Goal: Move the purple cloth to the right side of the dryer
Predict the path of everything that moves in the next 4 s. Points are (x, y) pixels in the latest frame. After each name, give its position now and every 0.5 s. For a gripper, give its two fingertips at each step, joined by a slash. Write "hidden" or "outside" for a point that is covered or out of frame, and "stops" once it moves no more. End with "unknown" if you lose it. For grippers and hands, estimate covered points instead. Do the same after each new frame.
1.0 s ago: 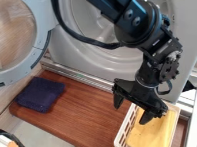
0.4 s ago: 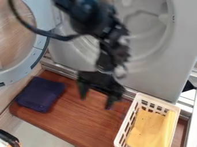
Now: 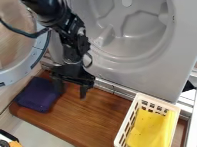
purple cloth: (40, 94) (40, 94) (40, 94) (40, 94) (39, 94) (52, 100) (87, 110) (102, 117) (102, 117)
white plastic basket: (147, 127) (147, 127) (147, 127) (147, 127) (147, 127) (147, 127) (147, 127) (160, 130) (159, 130)
yellow cloth: (151, 131) (151, 131) (151, 131) (151, 131) (151, 131) (151, 131) (151, 131) (163, 134) (162, 135)
black robot gripper: (60, 94)/(82, 99) (47, 88)/(68, 94) (42, 89)/(63, 94) (43, 90)/(65, 96) (45, 89)/(63, 96) (59, 98)/(79, 104) (94, 110)/(115, 117) (108, 114)/(130, 122) (101, 112)/(123, 120)

